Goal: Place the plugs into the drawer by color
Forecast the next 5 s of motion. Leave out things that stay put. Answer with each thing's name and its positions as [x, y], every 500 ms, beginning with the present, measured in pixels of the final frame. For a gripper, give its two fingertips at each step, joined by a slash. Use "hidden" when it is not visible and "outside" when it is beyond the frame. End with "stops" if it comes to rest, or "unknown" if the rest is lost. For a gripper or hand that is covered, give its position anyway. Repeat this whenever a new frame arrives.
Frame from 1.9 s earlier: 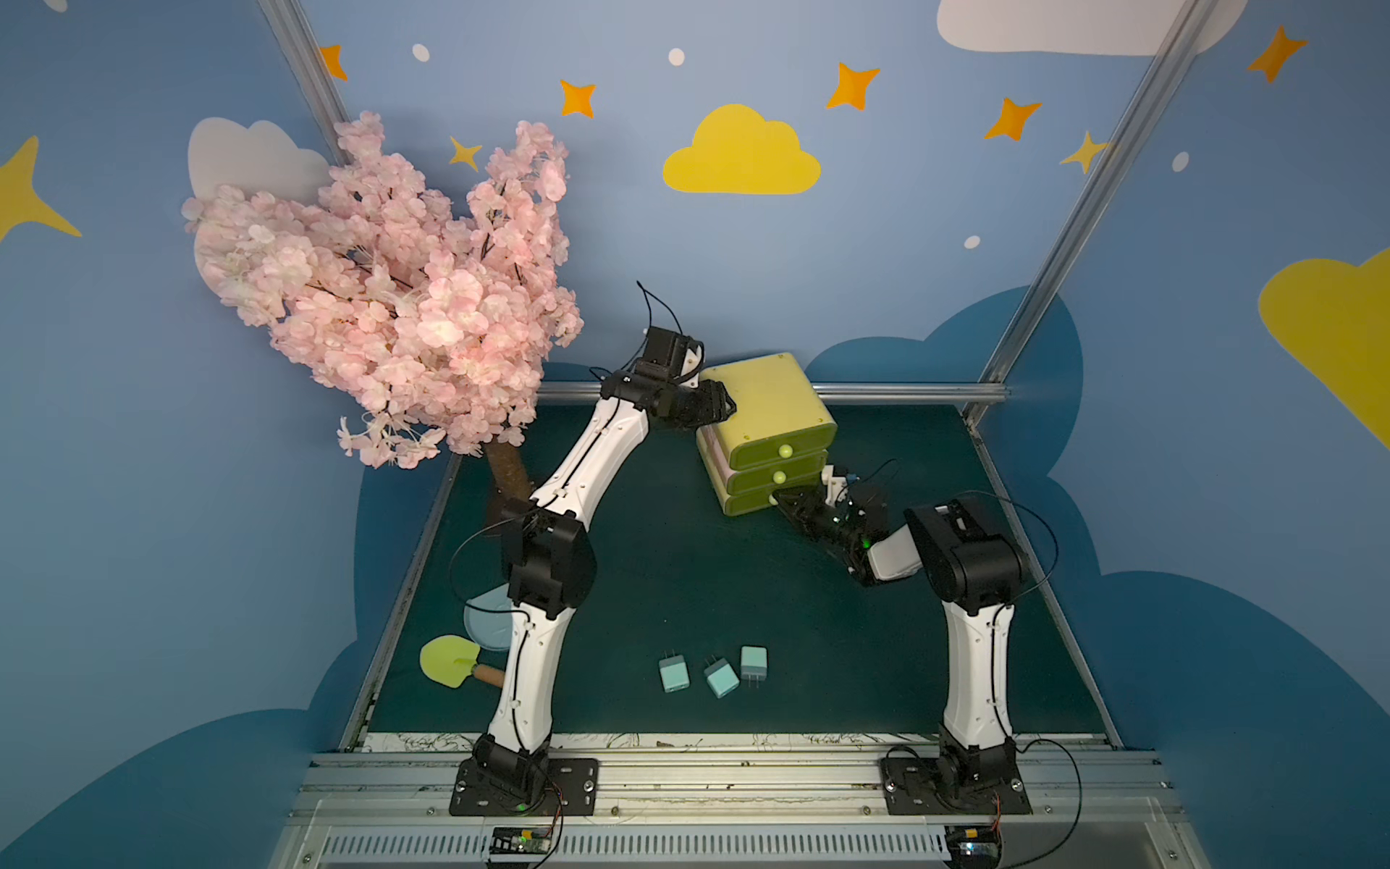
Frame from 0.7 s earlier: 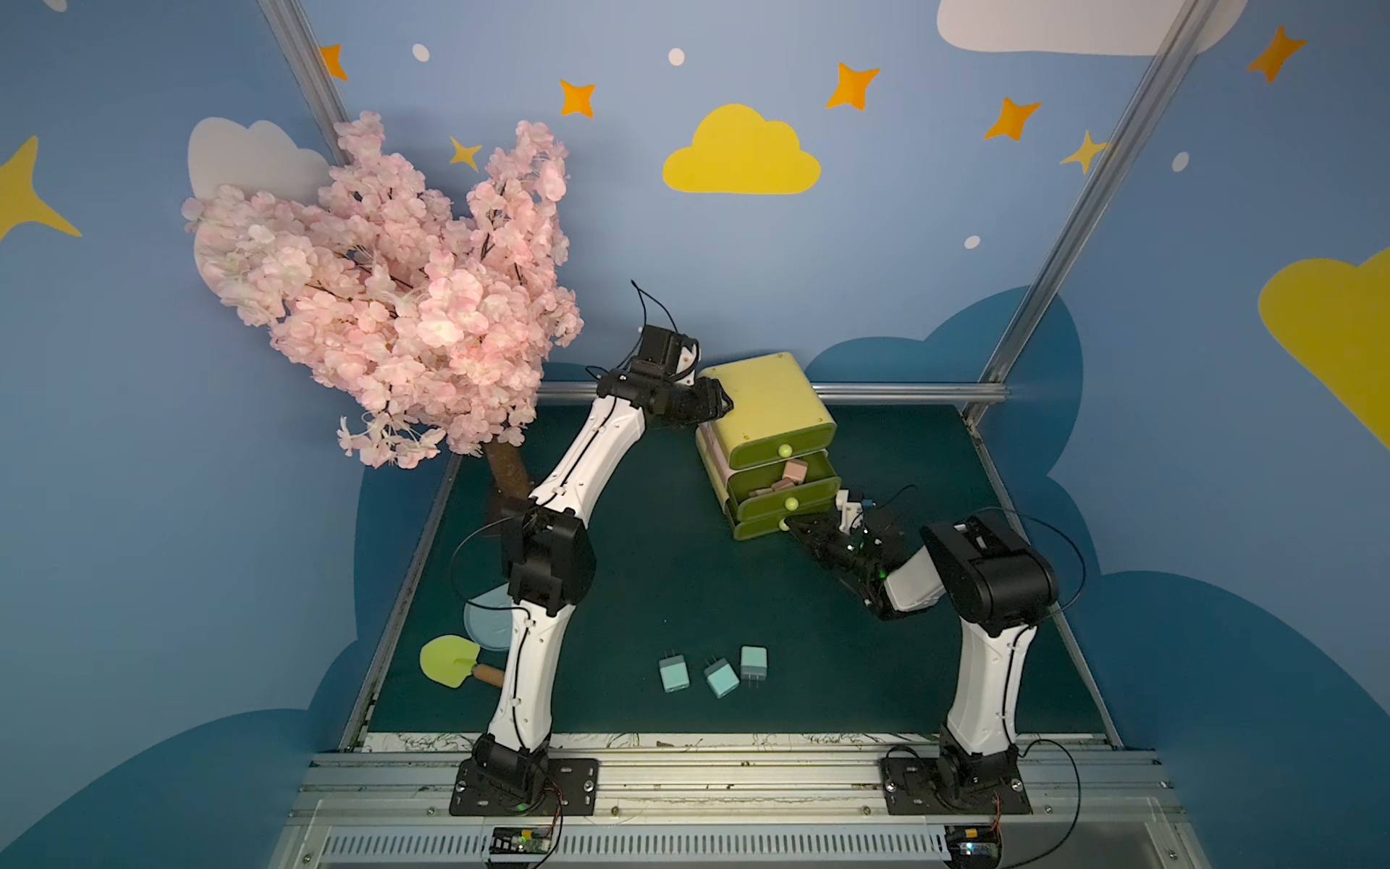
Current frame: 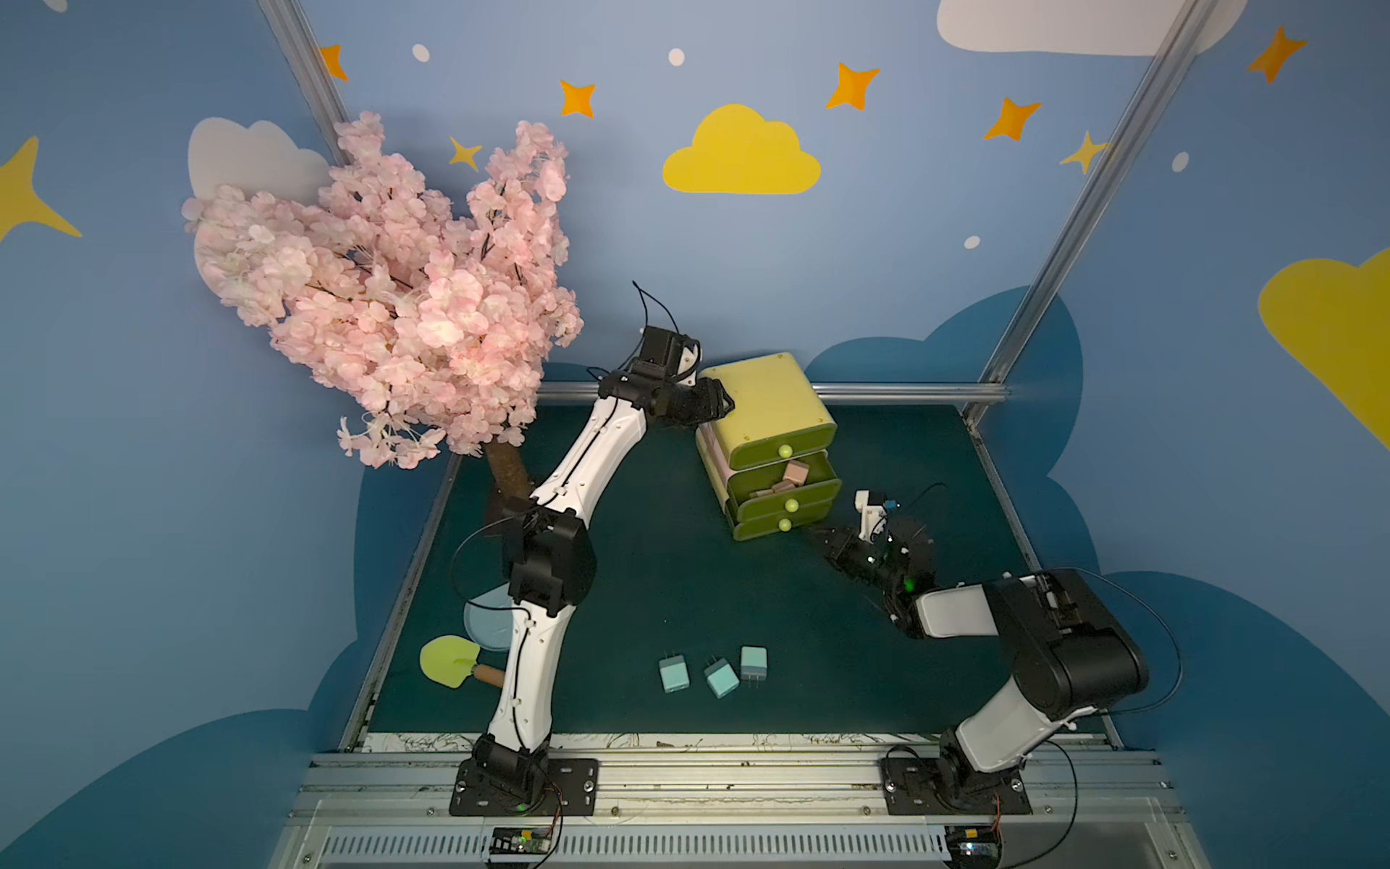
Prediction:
green drawer with knob: [780, 484] [779, 483] [773, 469] [769, 458] [769, 458] [769, 458] [769, 458] [769, 458] [773, 467] [781, 485] [784, 493]
right gripper: [806, 541]/[814, 528] [820, 497]/[826, 486] [803, 484]/[809, 475] [791, 476]/[797, 467] [795, 507]/[803, 494] [789, 512]/[798, 499] [778, 506]/[786, 494] [771, 502]/[780, 491] [778, 512]/[784, 503] [786, 532]/[793, 523] [797, 550]/[804, 541]

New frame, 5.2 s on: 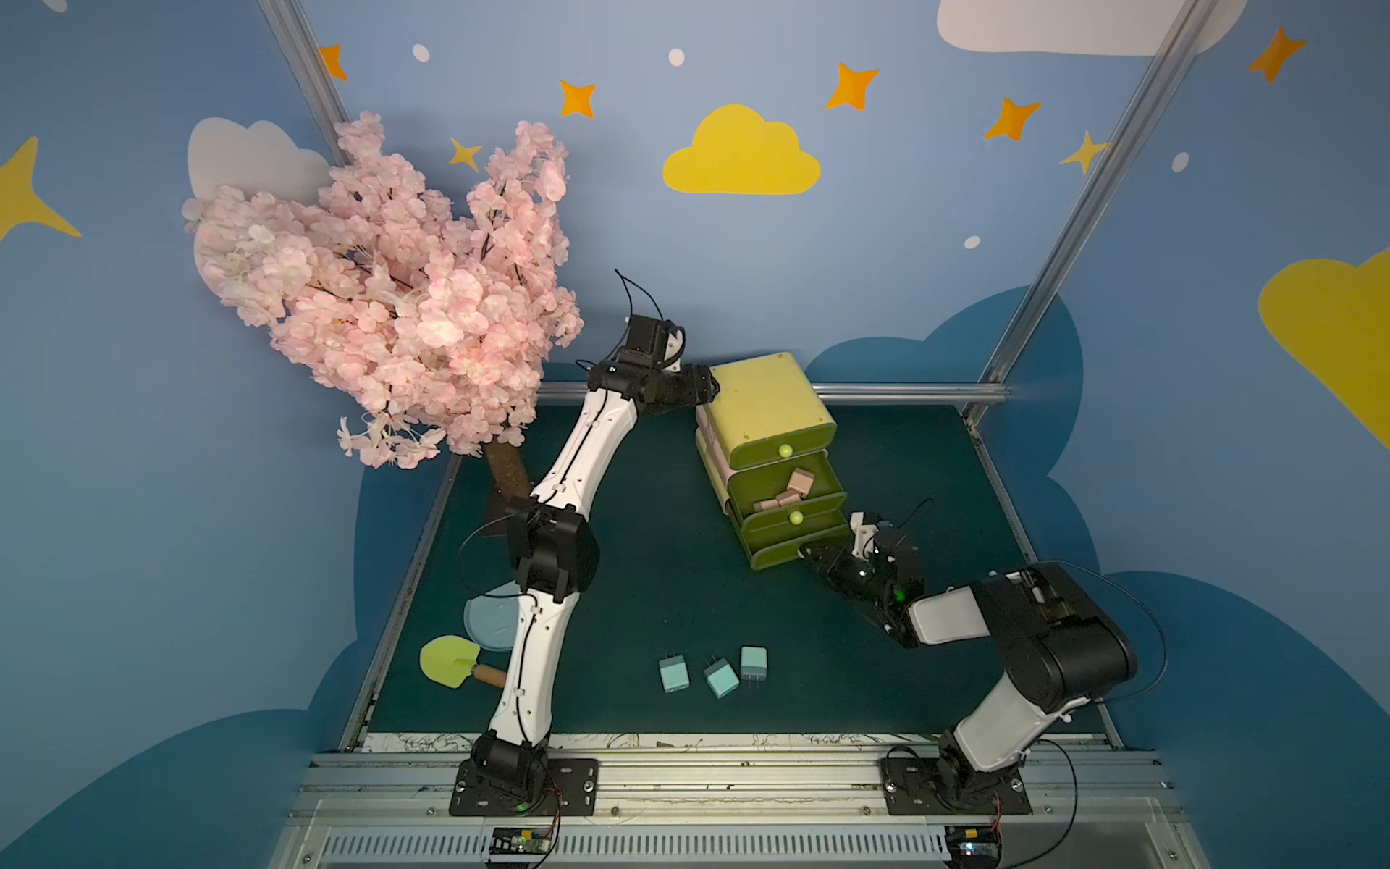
green drawer with knob: [784, 493] [784, 493] [784, 493] [779, 482] [771, 464] stops
right gripper: [801, 556]/[808, 547] [801, 540]/[806, 531] [800, 525]/[804, 514] [791, 509]/[795, 498] [779, 492]/[784, 482] [770, 490]/[775, 479] [761, 607]/[764, 587] [748, 668]/[762, 654] [740, 667]/[767, 665] [746, 659]/[770, 655] [754, 594]/[777, 589]

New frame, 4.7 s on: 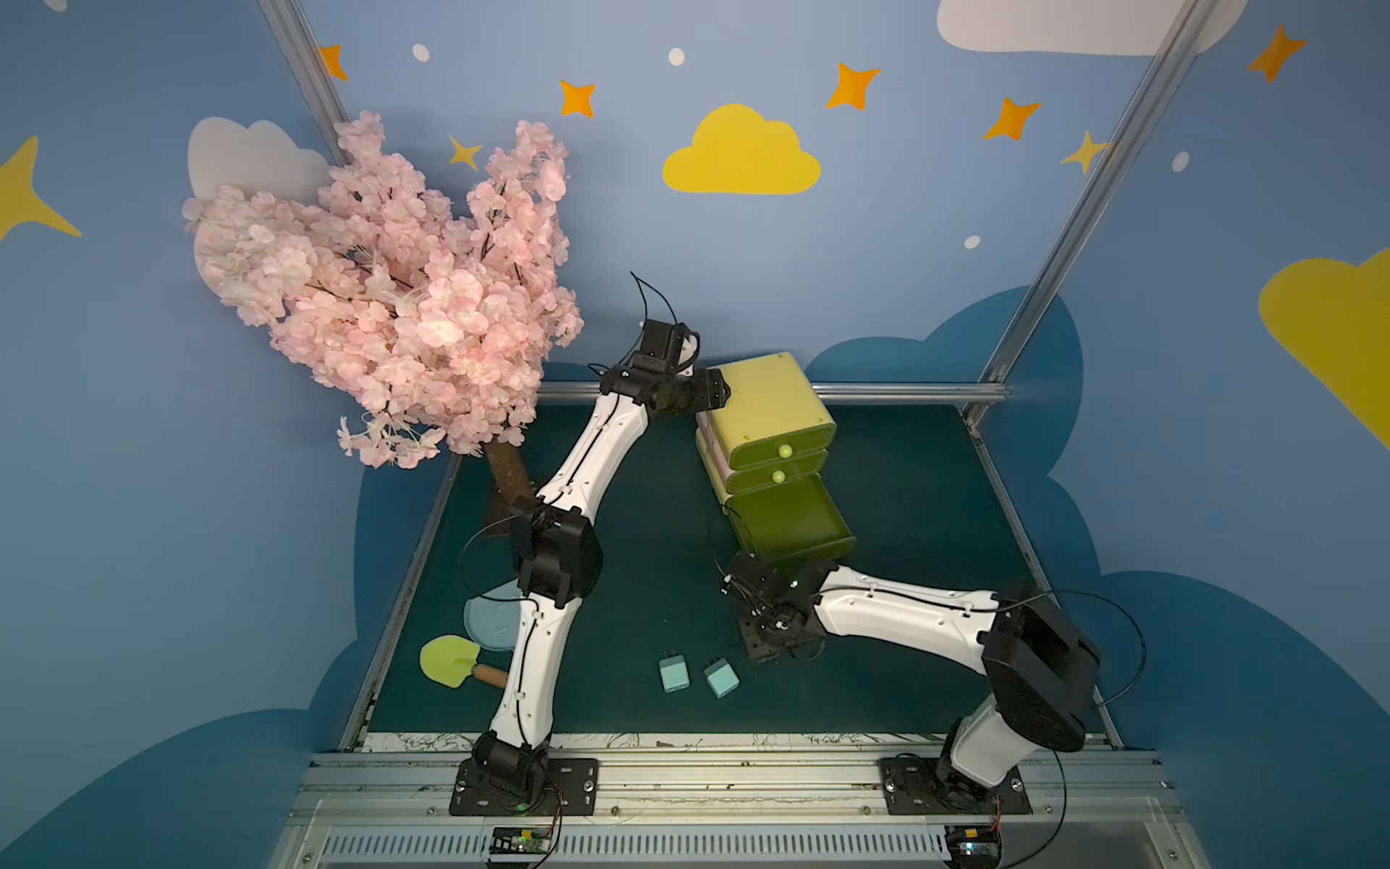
right gripper: [749, 652]/[773, 647] [757, 556]/[779, 550] [756, 551]/[778, 543] [753, 552]/[779, 541] [716, 650]/[740, 634] [706, 680]/[734, 665] [713, 678]/[737, 666] [755, 590]/[777, 580] [773, 540]/[795, 533] stops

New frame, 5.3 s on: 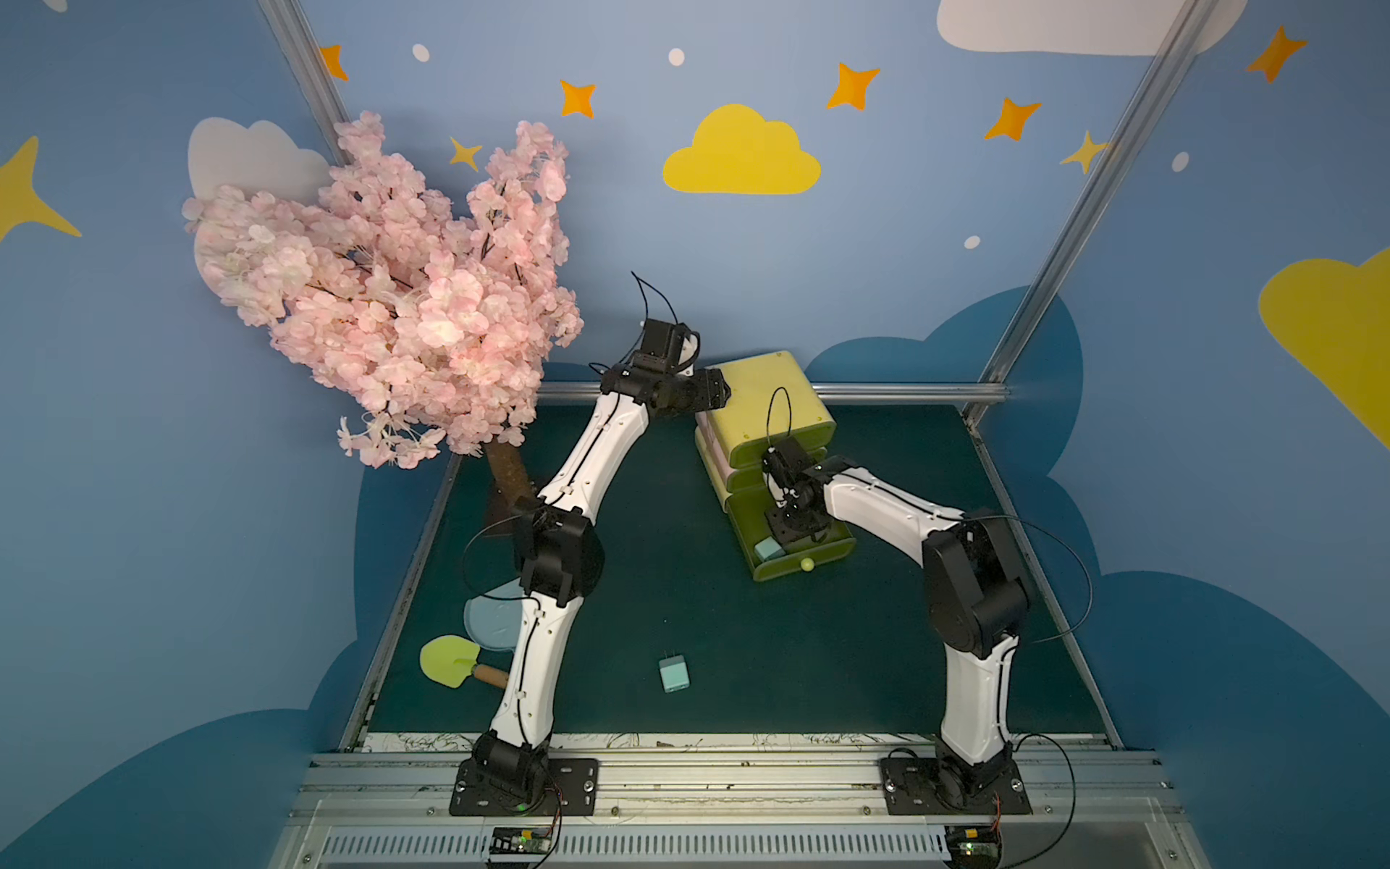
right gripper: [778, 539]/[799, 532] [775, 537]/[802, 531] [759, 554]/[788, 546] [686, 639]/[716, 639] [657, 677]/[685, 680] [662, 676]/[686, 678] [696, 644]/[718, 650] [748, 548]/[768, 544] [746, 527]/[766, 519] [744, 530]/[764, 521] [748, 541]/[769, 531]

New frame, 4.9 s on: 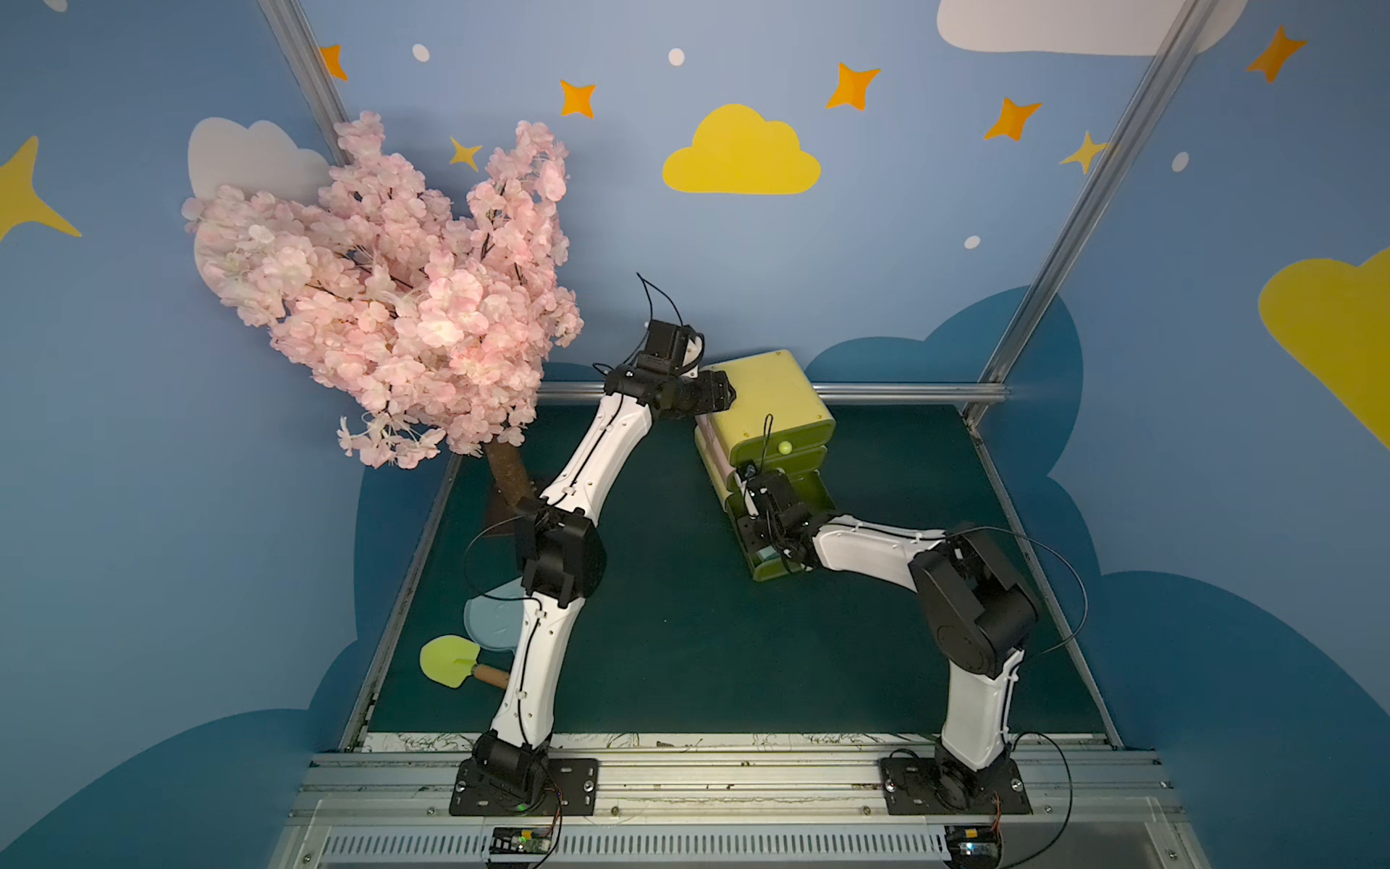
green drawer with knob: [790, 530] [790, 530] [790, 530] [790, 530] [789, 528] [782, 516] [774, 499] [766, 483] stops
light blue plug: [767, 550] [767, 550] [767, 550] [767, 550] [765, 546] [759, 531] [750, 512] [743, 498] hidden hidden hidden
light blue plug: hidden hidden hidden [788, 537] [787, 535] [780, 521] [772, 504] [764, 489] hidden hidden hidden
light blue plug: hidden hidden hidden [754, 528] [752, 526] [746, 515] [741, 502] hidden hidden hidden hidden
right gripper: [743, 534]/[764, 524] [764, 560]/[780, 551] [785, 585]/[796, 579] [806, 610]/[812, 606] [797, 590]/[804, 586] [789, 568]/[795, 564] [781, 546]/[787, 542] [772, 522]/[778, 517] [778, 508]/[783, 499] [832, 444]/[834, 429] [837, 409]/[840, 394]

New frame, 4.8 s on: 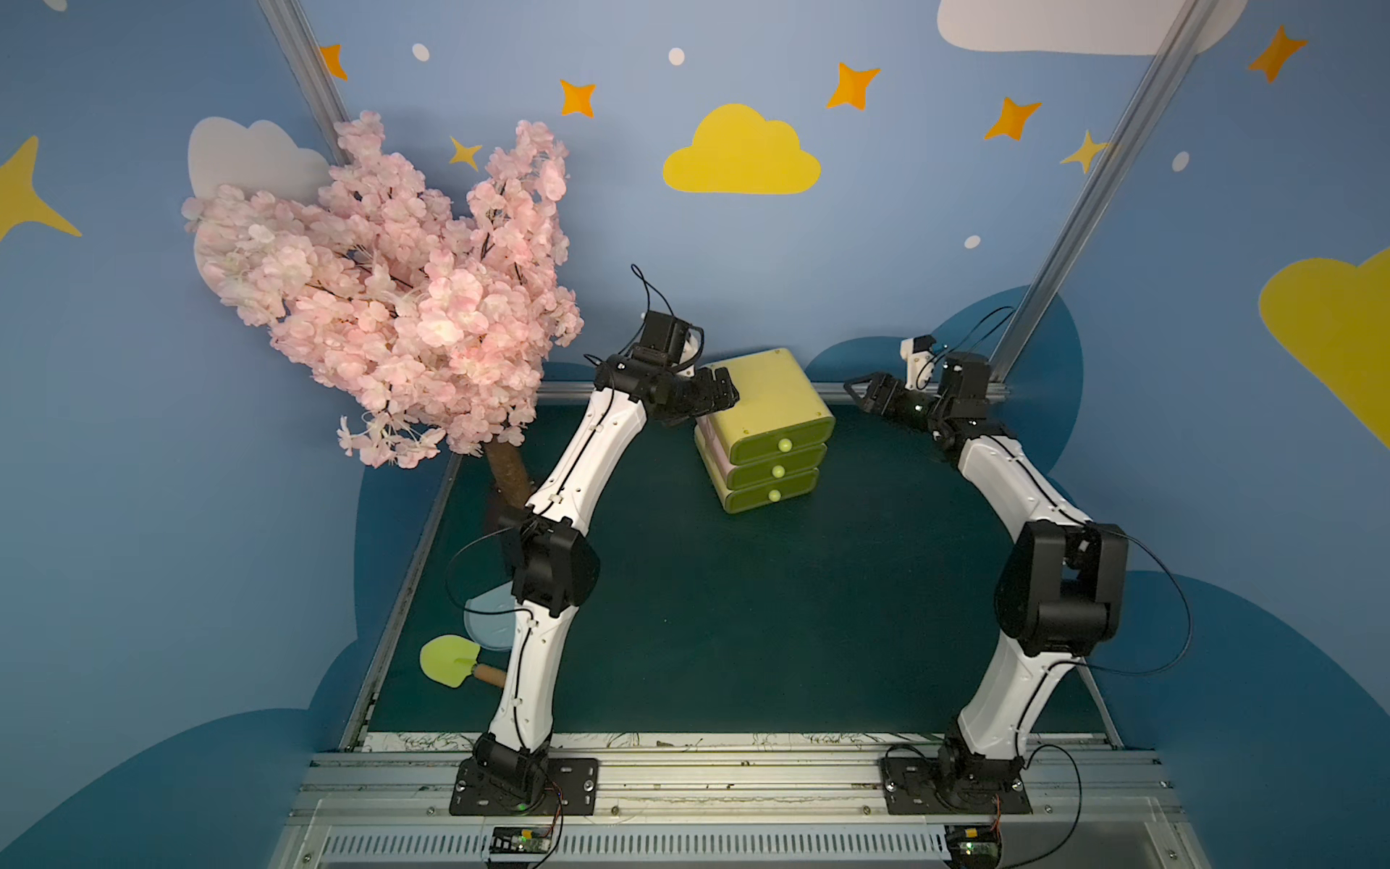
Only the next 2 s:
left gripper: [738, 400]/[732, 387] [745, 402]/[736, 387] [743, 412]/[736, 395] [698, 493]/[701, 468] [625, 547]/[628, 523]
right gripper: [851, 398]/[854, 382] [821, 421]/[825, 406] [812, 440]/[817, 427] [877, 525]/[881, 502] [893, 570]/[898, 547]

